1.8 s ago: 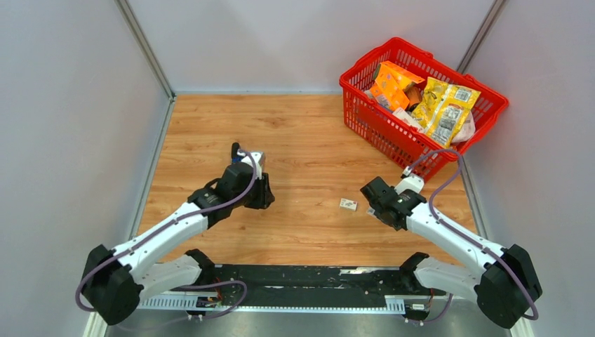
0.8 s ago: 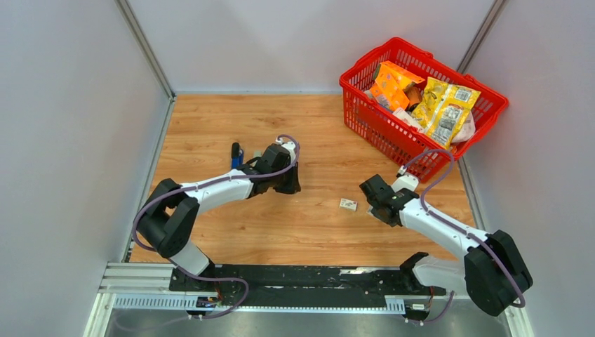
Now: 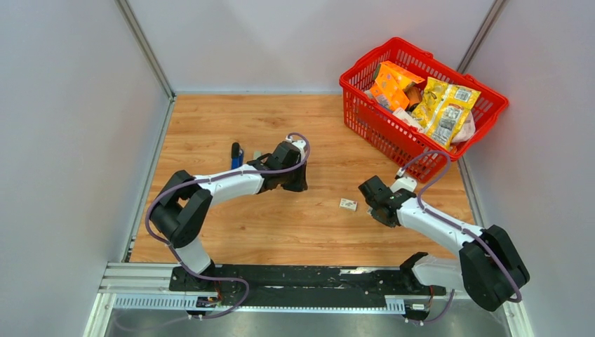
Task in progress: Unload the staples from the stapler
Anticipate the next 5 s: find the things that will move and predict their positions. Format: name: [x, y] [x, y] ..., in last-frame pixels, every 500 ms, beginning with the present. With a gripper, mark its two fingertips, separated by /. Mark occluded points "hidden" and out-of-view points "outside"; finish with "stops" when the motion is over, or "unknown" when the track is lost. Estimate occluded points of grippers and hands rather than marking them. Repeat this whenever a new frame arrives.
small inner tray of staples: [374, 213] [374, 213] [374, 213] [373, 211] [368, 208] [364, 208] [361, 208] [359, 208] [357, 209] stops
robot's left gripper: [305, 187]/[306, 187] [309, 188]/[310, 188] [310, 189]/[311, 189] [314, 189]/[315, 189] [320, 193]/[321, 193] [325, 198]/[325, 198] [330, 201]/[330, 201] stops
robot's right gripper: [382, 215]/[386, 217] [383, 215]/[385, 217] [383, 216]/[383, 216] [383, 213]/[383, 213] [376, 211]/[376, 211] [374, 210]/[374, 210] [370, 210]/[370, 210] [369, 211]/[369, 211] stops

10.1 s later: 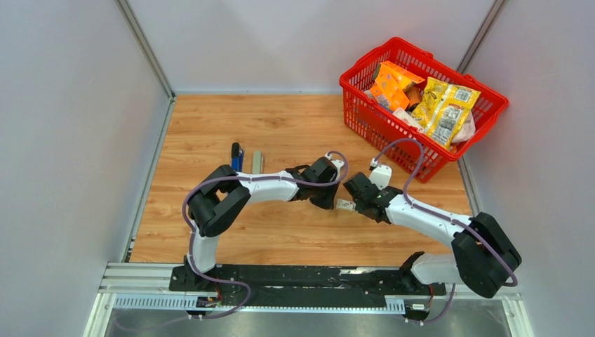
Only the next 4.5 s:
robot's left gripper: [332, 207]/[332, 207] [335, 203]/[335, 203] [337, 202]/[337, 202] [337, 202]/[337, 202] [332, 203]/[332, 203] [314, 206]/[315, 206] [296, 187]/[307, 191] [266, 176]/[288, 184] [245, 170]/[267, 179] [228, 164]/[252, 174]
robot's right gripper: [366, 205]/[366, 205] [362, 208]/[362, 208] [358, 207]/[358, 207] [353, 205]/[353, 205] [351, 204]/[351, 204] [350, 201]/[355, 201] [351, 188]/[375, 192] [340, 182]/[369, 183] [334, 168]/[365, 167] [336, 159]/[368, 156]

